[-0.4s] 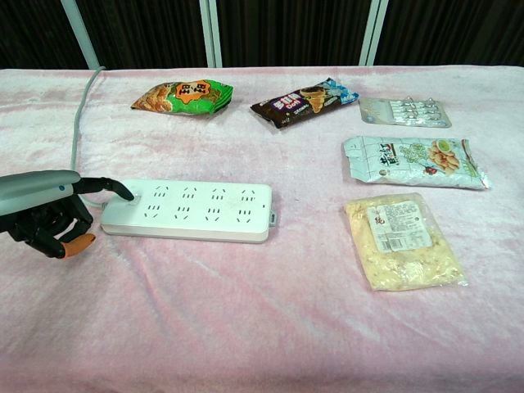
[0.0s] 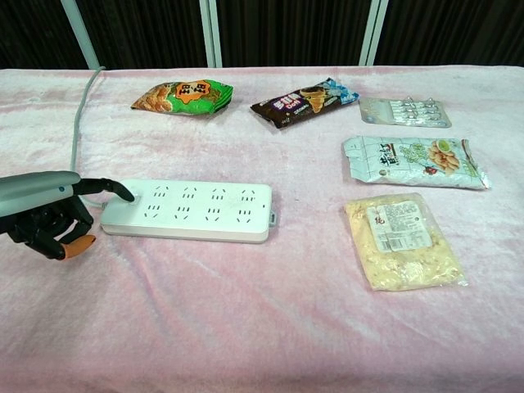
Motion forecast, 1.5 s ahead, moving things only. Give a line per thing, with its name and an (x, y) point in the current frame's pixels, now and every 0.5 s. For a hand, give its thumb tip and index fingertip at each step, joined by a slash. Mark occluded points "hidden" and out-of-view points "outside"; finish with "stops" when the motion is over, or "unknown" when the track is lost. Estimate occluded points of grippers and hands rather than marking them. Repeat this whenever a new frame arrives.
robot hand: (94, 238)/(133, 199) (96, 238)/(134, 199) (96, 239)/(135, 200) (91, 228)/(129, 181)

